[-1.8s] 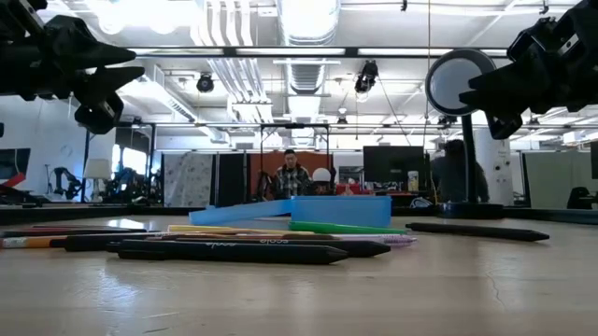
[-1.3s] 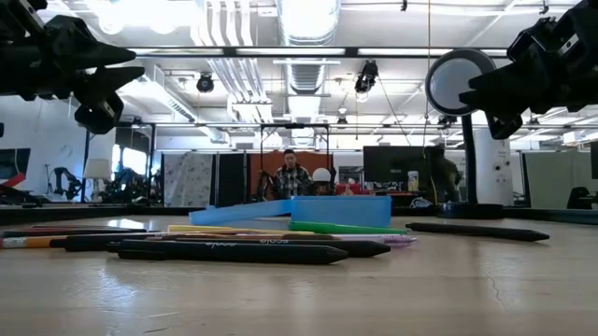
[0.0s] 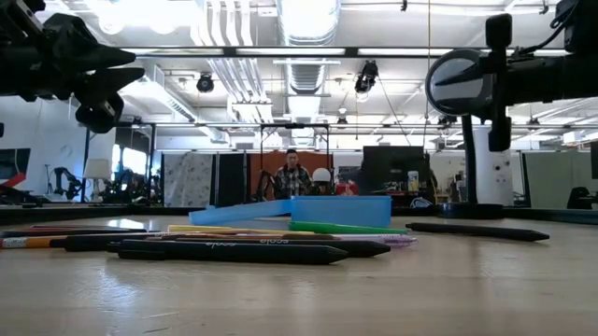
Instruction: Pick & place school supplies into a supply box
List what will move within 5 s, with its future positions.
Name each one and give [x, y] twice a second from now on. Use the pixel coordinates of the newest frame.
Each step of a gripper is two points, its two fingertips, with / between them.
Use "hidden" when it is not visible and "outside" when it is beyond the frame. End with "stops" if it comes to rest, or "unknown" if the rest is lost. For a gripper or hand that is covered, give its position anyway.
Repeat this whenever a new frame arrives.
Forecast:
black pen: [477, 231] [477, 231] [477, 231] [477, 231] [489, 230] [396, 122] [337, 180] [319, 213] [322, 219] stops
robot's left gripper: [141, 79]/[135, 68] [153, 67]/[151, 56] [153, 67]/[151, 54] [153, 68]/[151, 55] [154, 73]/[152, 61] [154, 73]/[152, 61] [154, 88]/[154, 77] [154, 93]/[153, 81] [139, 125]/[141, 116] [120, 142]/[120, 131] [109, 168]/[95, 163]
robot's right gripper: [433, 88]/[435, 101] [474, 155]/[482, 161] [442, 194]/[461, 207] [436, 236]/[456, 236] [467, 246]/[471, 246] [390, 124]/[390, 124] [309, 173]/[310, 173] [307, 185]/[312, 187] [318, 153]/[326, 156] [365, 141]/[371, 142] [418, 146]/[419, 144]

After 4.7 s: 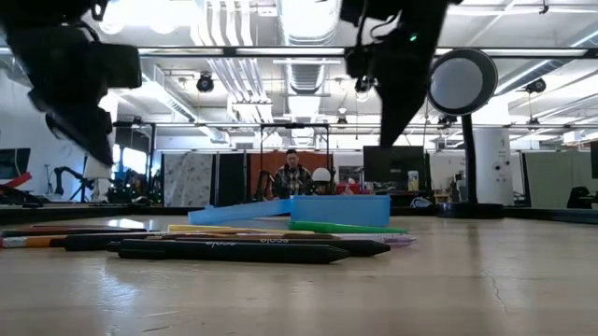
red-handled scissors: [82, 231] [82, 231] [82, 231] [88, 232] [104, 213] [163, 133] [287, 134] [334, 166] [332, 189] [329, 205] [328, 211]
black pen with white logo: [227, 251] [227, 251] [227, 251] [226, 251] [206, 254] stops
robot's left gripper: [110, 160]/[107, 149] [92, 199]/[73, 200] [72, 241]/[46, 250] [64, 273]/[47, 281] [76, 233]/[67, 237] [141, 126]/[143, 120] [292, 135]/[298, 129] [326, 180]/[333, 177] [319, 196]/[326, 195] [320, 205]/[328, 203] [320, 201]/[335, 197]
robot's right gripper: [385, 146]/[388, 146] [432, 147]/[433, 147] [433, 151]/[434, 151] [435, 156]/[436, 154] [421, 143]/[431, 140] [413, 111]/[436, 119] [421, 102]/[445, 112] [429, 92]/[452, 102] [433, 94]/[456, 102] stops

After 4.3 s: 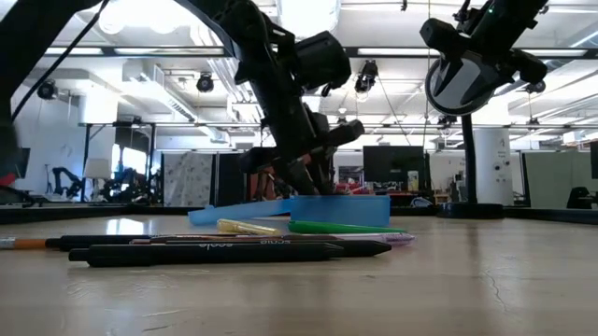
red-handled scissors: [329, 203] [328, 208] [327, 214] stops
yellow pen: [249, 228] [249, 228] [249, 228] [249, 228] [249, 228] [249, 228] [254, 215] [260, 195] [300, 179] [349, 165] hidden
robot's left gripper: [320, 204]/[328, 202] [319, 205]/[329, 203] [320, 154]/[334, 149] [238, 159]/[217, 160] [262, 199]/[241, 207] [258, 226]/[237, 232] [248, 239]/[239, 242] [252, 213]/[251, 213] [332, 142]/[334, 141] [354, 169]/[355, 168] [351, 202]/[354, 199]
robot's right gripper: [436, 96]/[459, 103] [436, 95]/[459, 103] [436, 95]/[458, 102] [437, 99]/[454, 101] [437, 101]/[453, 104] [437, 102]/[453, 105] [440, 108]/[457, 111] [440, 108]/[457, 112] [438, 90]/[458, 97] [440, 81]/[461, 90] [435, 86]/[451, 91]

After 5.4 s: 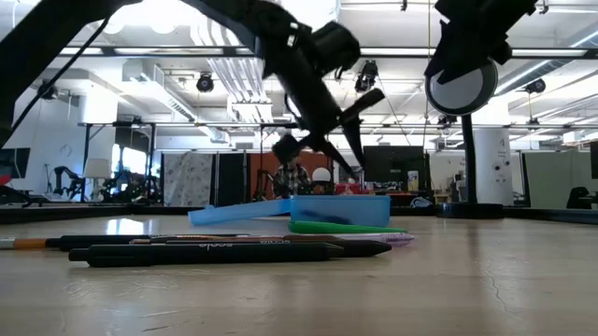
orange pencil: [92, 242] [92, 242] [92, 242] [92, 242] [92, 242] [92, 242] [92, 242] [111, 239] [160, 232] [182, 229] [186, 228]
black pen: [148, 242] [148, 242] [148, 242] [148, 242] [148, 242] [148, 242] [148, 242] [153, 241] [168, 238] [175, 237] [177, 236]
translucent brown pen: [236, 241] [236, 241] [236, 241] [236, 241] [236, 241] [236, 241] [236, 241] [215, 240] [160, 237] [119, 239] [87, 244]
robot's left gripper: [353, 173]/[362, 167] [315, 135]/[324, 129] [252, 150]/[261, 147] [201, 161]/[209, 156] [198, 174]/[203, 168] [201, 200]/[206, 197] [182, 201]/[182, 198] [147, 249]/[142, 251] [165, 210]/[159, 212] [318, 176]/[316, 178] [337, 199]/[333, 201]
robot's right gripper: [427, 77]/[438, 82] [429, 77]/[436, 80] [414, 75]/[419, 83] [410, 99]/[416, 103] [405, 109]/[411, 110] [405, 116]/[411, 117] [404, 117]/[411, 118] [405, 118]/[412, 119] [406, 120]/[413, 120] [410, 125]/[417, 124] [423, 132]/[429, 131]

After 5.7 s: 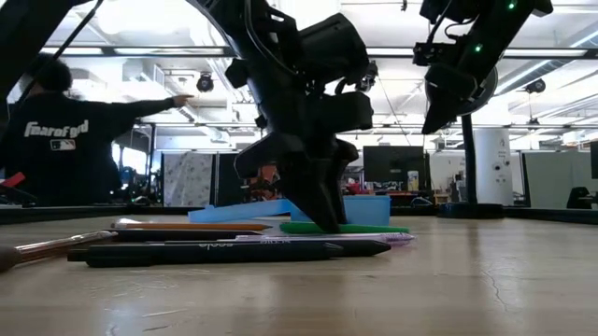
green pen: [344, 229] [339, 229] [346, 196] [353, 171] [352, 166] hidden hidden hidden hidden hidden hidden
robot's left gripper: [343, 234]/[338, 238] [333, 243]/[332, 243] [337, 208]/[336, 208] [372, 133]/[373, 132] [359, 153]/[360, 153] [342, 139]/[342, 139] [263, 142]/[269, 137] [216, 205]/[217, 208] [203, 230]/[200, 234] [201, 238]/[198, 240] [211, 236]/[211, 236]
robot's right gripper: [424, 134]/[430, 132] [428, 136]/[434, 134] [427, 110]/[437, 110] [444, 75]/[457, 76] [448, 70]/[462, 72] [453, 80]/[466, 80] [451, 90]/[463, 90] [448, 99]/[459, 98] [444, 108]/[456, 106] stops

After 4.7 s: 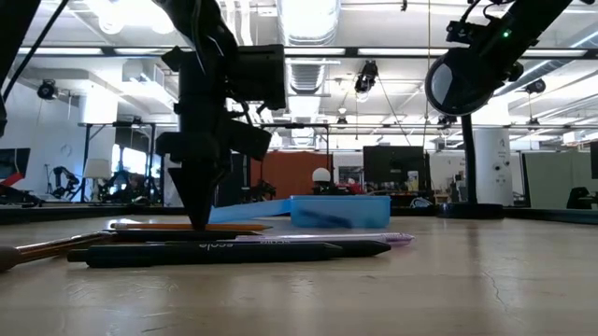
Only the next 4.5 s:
orange pencil: [192, 227] [206, 219] [359, 118] [332, 189] [335, 213] stops
black pen: [180, 235] [180, 235] [180, 235] [180, 235] [180, 235] [180, 235] [180, 235] [180, 235] [179, 235] [309, 166]
robot's left gripper: [203, 239]/[202, 240] [236, 221]/[236, 221] [367, 126]/[367, 126] [336, 193]/[336, 193] [327, 189]/[337, 185] [268, 141]/[269, 133] [227, 203]/[227, 202] [195, 248]/[189, 251] [200, 258]/[200, 258] [340, 161]/[342, 160]
robot's right gripper: [443, 110]/[455, 108] [443, 110]/[455, 108] [449, 92]/[462, 93] [451, 91]/[463, 92] [452, 94]/[464, 94] [453, 99]/[465, 99] [457, 110]/[468, 108] [456, 110]/[468, 108] [457, 110]/[468, 108] [456, 103]/[471, 106]

